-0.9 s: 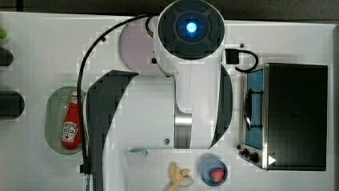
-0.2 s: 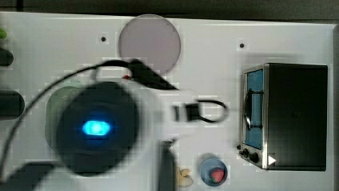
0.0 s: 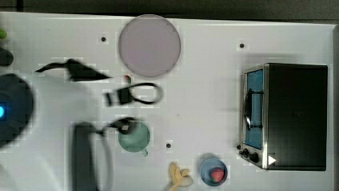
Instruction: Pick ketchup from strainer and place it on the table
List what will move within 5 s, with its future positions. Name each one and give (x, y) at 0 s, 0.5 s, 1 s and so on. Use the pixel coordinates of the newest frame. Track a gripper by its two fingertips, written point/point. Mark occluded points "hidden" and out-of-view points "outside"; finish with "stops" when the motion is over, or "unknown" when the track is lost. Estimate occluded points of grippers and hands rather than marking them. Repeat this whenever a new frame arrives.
red ketchup bottle: hidden (74, 122) (74, 122) (74, 122) (75, 120) (75, 118) (71, 120) (54, 118) (33, 101) hidden hidden
gripper: (127, 120)/(95, 103) (79, 131)/(49, 125) (52, 133)/(21, 132) (71, 138)/(45, 136) (85, 135)/(62, 132) (82, 131)/(66, 129) (77, 133)/(62, 132) (59, 137)/(41, 133) (37, 120)/(16, 115) (102, 80)/(83, 70) (179, 71)/(162, 61)

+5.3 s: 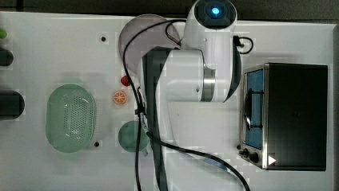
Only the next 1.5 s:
gripper: (199, 78)/(183, 68) (195, 95)/(179, 87) (182, 107)/(168, 100) (189, 109)/(169, 99)

